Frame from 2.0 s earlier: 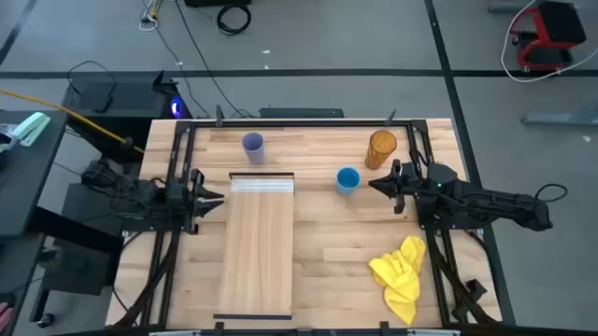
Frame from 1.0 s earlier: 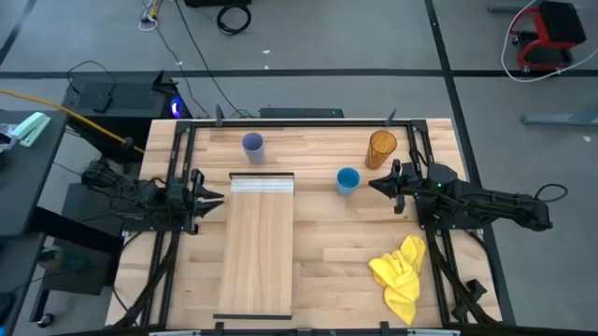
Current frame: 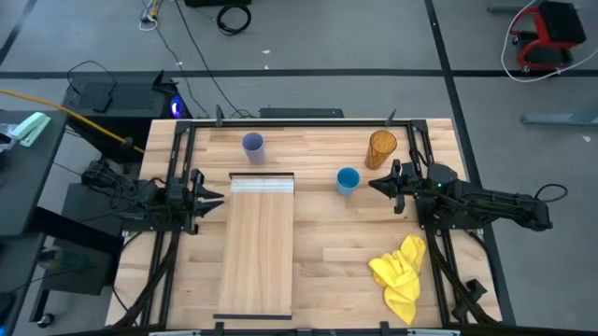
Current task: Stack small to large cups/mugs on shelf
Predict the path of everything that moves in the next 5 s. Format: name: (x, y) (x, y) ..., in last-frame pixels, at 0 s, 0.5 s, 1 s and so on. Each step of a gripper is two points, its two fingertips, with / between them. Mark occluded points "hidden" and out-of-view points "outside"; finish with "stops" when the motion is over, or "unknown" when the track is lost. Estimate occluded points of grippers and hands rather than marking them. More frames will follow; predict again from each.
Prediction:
robot's left gripper: (225, 197)/(224, 202) (225, 196)/(224, 202) (216, 188)/(214, 192) (202, 172)/(200, 175) (182, 149)/(180, 153) (197, 134)/(198, 139) (192, 133)/(195, 136) (196, 141)/(199, 145) (200, 148)/(204, 151) (205, 155)/(210, 158) (205, 156)/(210, 158)
robot's right gripper: (369, 182)/(369, 182) (369, 182)/(369, 182) (369, 182)/(369, 181) (372, 172)/(372, 172) (406, 150)/(405, 149) (402, 140)/(401, 139) (394, 129)/(398, 126) (383, 145)/(388, 142) (389, 151)/(395, 147) (399, 135)/(406, 133) (393, 135)/(400, 133)

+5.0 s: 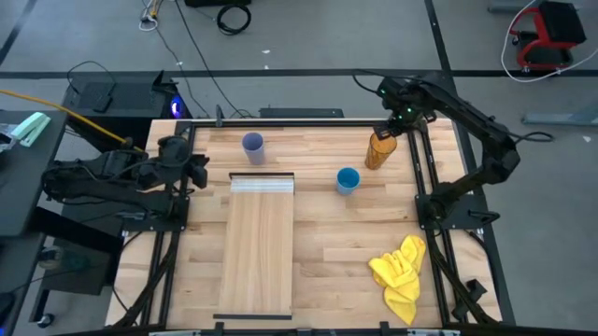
amber textured tumbler: (380, 149) (380, 149) (380, 149) (380, 149) (380, 149) (381, 151) (377, 162) (361, 183) (344, 204) (334, 209) (325, 210)
robot's left gripper: (205, 156)/(210, 158) (206, 157)/(210, 160) (206, 157)/(210, 160) (206, 157)/(210, 160) (206, 157)/(210, 160) (206, 157)/(210, 160) (206, 157)/(210, 160) (207, 159)/(210, 161) (208, 163)/(212, 165) (234, 165)/(235, 168) (264, 178)/(265, 181)
robot's right gripper: (393, 135)/(400, 133) (391, 140)/(397, 138) (387, 144)/(393, 143) (388, 144)/(392, 143) (389, 143)/(392, 143) (390, 143)/(391, 143) (394, 129)/(394, 129) (372, 149)/(372, 149) (359, 191)/(359, 191) (337, 198)/(337, 197) (326, 195)/(326, 195)

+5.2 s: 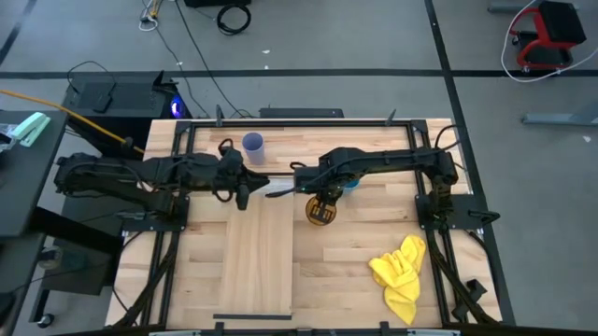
robot's left gripper: (269, 178)/(270, 181) (270, 181)/(272, 184) (270, 182)/(272, 186) (276, 188)/(278, 192) (287, 194)/(289, 199) (296, 202)/(299, 207) (303, 203)/(305, 210) (304, 200)/(307, 206) (303, 199)/(307, 208) (306, 203)/(309, 209) (313, 204)/(314, 205)
robot's right gripper: (325, 199)/(325, 199) (322, 202)/(322, 202) (320, 206)/(321, 204) (319, 206)/(321, 202) (325, 202)/(329, 195) (341, 205)/(345, 198) (351, 216)/(355, 209) stops

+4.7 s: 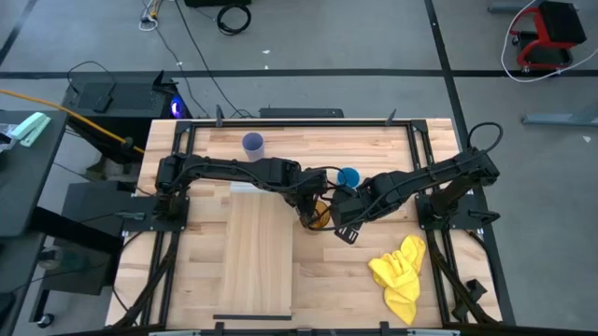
amber textured tumbler: (315, 217) (316, 212) (303, 206) (288, 196) (275, 191) (263, 189) (254, 188) (250, 187) (247, 187) stops
robot's left gripper: (309, 204)/(310, 207) (316, 199)/(317, 200) (296, 189)/(296, 189) (281, 180)/(282, 180) (263, 169)/(263, 169) (259, 171)/(259, 172) (239, 173)/(239, 173) stops
robot's right gripper: (347, 218)/(351, 211) (357, 216)/(361, 209) (373, 200)/(378, 194) (370, 201)/(375, 194) (369, 202)/(374, 195) (369, 202)/(374, 195) (368, 202)/(373, 195) stops

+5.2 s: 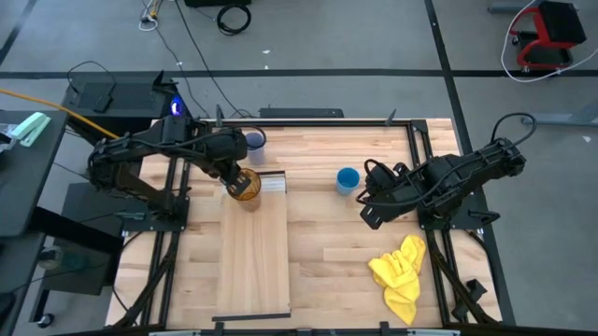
robot's left gripper: (236, 174)/(238, 177) (235, 175)/(239, 180) (228, 174)/(233, 179) (214, 134)/(219, 138) (222, 127)/(226, 130) (236, 130)/(239, 135) (252, 129)/(257, 135) (261, 137)/(266, 142) (259, 138)/(265, 143) (261, 142)/(268, 146) (261, 144)/(268, 147)
robot's right gripper: (364, 200)/(369, 193) (364, 200)/(369, 193) (364, 200)/(369, 193) (364, 199)/(369, 193) (362, 193)/(367, 187) (354, 168)/(360, 163) (357, 154)/(363, 149) (357, 161)/(361, 155) (354, 164)/(358, 158) (352, 164)/(355, 158) (350, 165)/(353, 158)

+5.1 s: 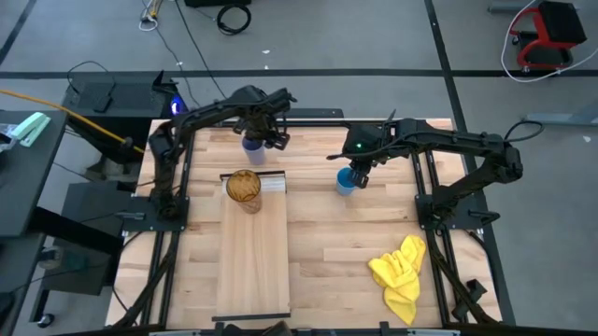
lavender plastic cup: (253, 148) (256, 148) (259, 148) (268, 148) (287, 150) (306, 151) (314, 182) (307, 199) (311, 209) (307, 219) (279, 231)
robot's left gripper: (261, 145)/(269, 147) (262, 145)/(269, 148) (268, 144)/(269, 144) (278, 140)/(278, 140) (295, 134)/(295, 134) (305, 152)/(305, 152) (311, 183)/(311, 183) (305, 201)/(305, 202) (304, 215)/(304, 215) (297, 223)/(297, 224) (270, 233)/(270, 233)
robot's right gripper: (350, 165)/(353, 158) (350, 166)/(352, 159) (350, 166)/(352, 159) (349, 166)/(352, 159) (349, 166)/(352, 159) (353, 165)/(357, 159) (357, 165)/(360, 158) (363, 173)/(369, 168) (358, 188)/(363, 183) stops

